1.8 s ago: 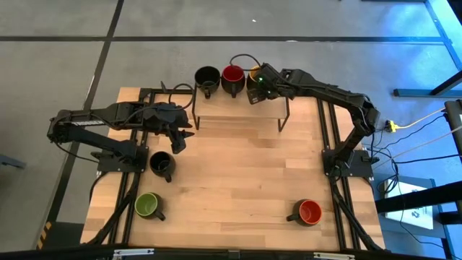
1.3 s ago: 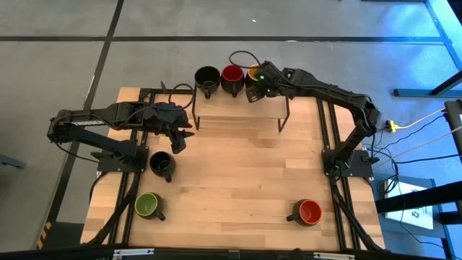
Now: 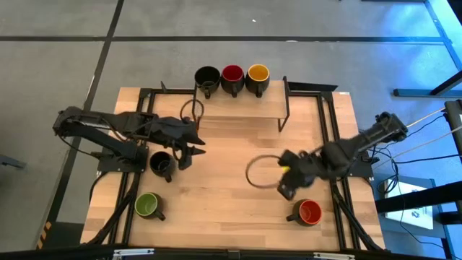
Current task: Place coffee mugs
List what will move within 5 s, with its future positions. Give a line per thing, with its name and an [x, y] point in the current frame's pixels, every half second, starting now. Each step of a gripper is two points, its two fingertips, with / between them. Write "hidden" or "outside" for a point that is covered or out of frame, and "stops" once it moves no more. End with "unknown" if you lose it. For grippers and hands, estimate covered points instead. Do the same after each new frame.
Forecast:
black mug with orange interior: [306, 212] [306, 212] [306, 212] [304, 211] [288, 200] [273, 189] [263, 181] [260, 180] stops
robot's left gripper: [205, 145]/[205, 152] [214, 159]/[215, 165] [213, 166]/[214, 173] [214, 165]/[214, 172] [212, 169]/[211, 176] [214, 165]/[214, 172] [212, 165]/[212, 172] [213, 166]/[212, 173] [231, 166]/[232, 173] [257, 161]/[260, 167] [257, 164]/[260, 169]
robot's right gripper: [280, 182]/[284, 177] [303, 213]/[308, 209] [294, 211]/[303, 206] [297, 210]/[298, 209] [286, 212]/[286, 212] [270, 197]/[270, 197] [258, 187]/[258, 187] [255, 188]/[258, 182] [271, 198]/[272, 188] [289, 206]/[291, 198] [293, 207]/[295, 200]

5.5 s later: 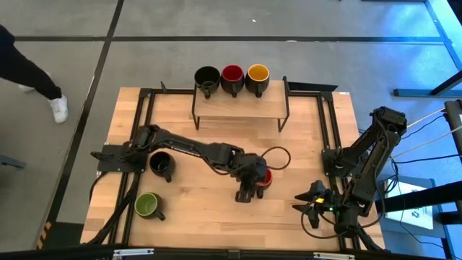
black mug with orange interior: [260, 180] [259, 180] [256, 180] [239, 163] [228, 143] [218, 125] [210, 110] [207, 111] [210, 107] stops
robot's left gripper: [256, 182]/[255, 189] [258, 184]/[257, 190] [255, 189]/[255, 190] [239, 175]/[239, 176] [216, 138]/[216, 139] [208, 124]/[208, 125] [206, 116]/[206, 117] [204, 117]/[204, 118] [209, 113]/[208, 114] stops
robot's right gripper: [293, 206]/[295, 199] [293, 206]/[295, 199] [292, 206]/[295, 198] [292, 206]/[294, 198] [282, 192]/[286, 186] [275, 180]/[280, 176] stops

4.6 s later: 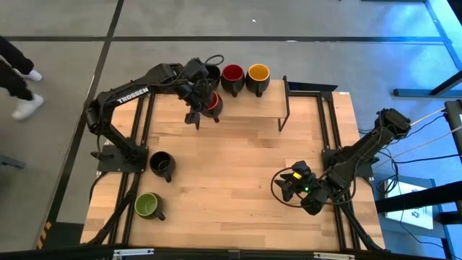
robot's left gripper: [209, 111]/[209, 112] [208, 110]/[208, 111] [208, 110]/[208, 111] [208, 107]/[208, 108] [208, 106]/[208, 108] [206, 102]/[206, 107] [205, 102]/[205, 107] [205, 100]/[206, 105] [204, 98]/[205, 104] [199, 91]/[200, 97] [182, 111]/[182, 116]

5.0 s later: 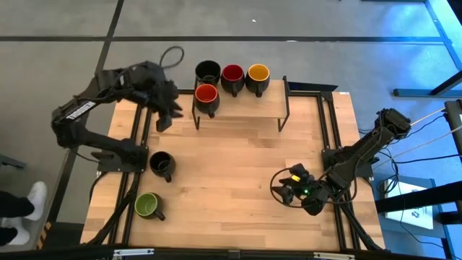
black mug with gray interior: [162, 165] [162, 165] [162, 165] [162, 165] [162, 165] [170, 161] [191, 162] [204, 163] [218, 164] [230, 166] [232, 166]
robot's left gripper: [182, 111]/[182, 116] [174, 150]/[176, 154] [165, 160]/[169, 163] [168, 164]/[172, 167] [170, 163]/[174, 166] [177, 167]/[178, 167] [199, 169]/[199, 169] [227, 173]/[227, 174] [233, 171]/[234, 172] [236, 169]/[237, 171] [237, 167]/[239, 171]

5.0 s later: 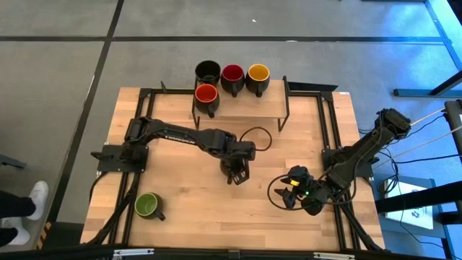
black mug with gray interior: [232, 166] [232, 166] [232, 166] [232, 166] [232, 165] [231, 165] [233, 151] [233, 123] [234, 109] [232, 105] [231, 104]
robot's left gripper: [237, 167]/[239, 171] [225, 164]/[224, 171] [192, 155]/[192, 161] [184, 151]/[184, 157] [183, 151]/[182, 157] [183, 151]/[182, 157] [182, 151]/[181, 157] stops
robot's right gripper: [275, 191]/[281, 182] [263, 197]/[267, 186] [234, 198]/[242, 187] [225, 186]/[236, 180] [227, 178]/[237, 175] [232, 178]/[234, 177] [235, 170]/[237, 169] [234, 137]/[236, 137] [234, 120]/[237, 120] [232, 118]/[234, 118] [231, 114]/[233, 114]

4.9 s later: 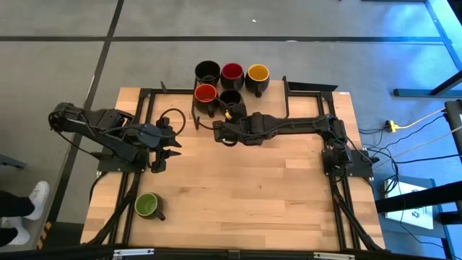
robot's left gripper: [181, 148]/[181, 154] [181, 148]/[181, 154] [181, 148]/[181, 154] [181, 148]/[181, 154] [181, 148]/[181, 154] [181, 149]/[181, 155] [176, 174]/[175, 180] [146, 187]/[146, 193] [151, 188]/[150, 194] [149, 188]/[149, 194] [151, 196]/[151, 200]
robot's right gripper: [231, 115]/[233, 115] [230, 114]/[235, 113] [230, 114]/[235, 113] [228, 113]/[238, 111] [228, 109]/[237, 107] [222, 137]/[231, 130] [226, 213]/[232, 205] [235, 228]/[240, 219] stops

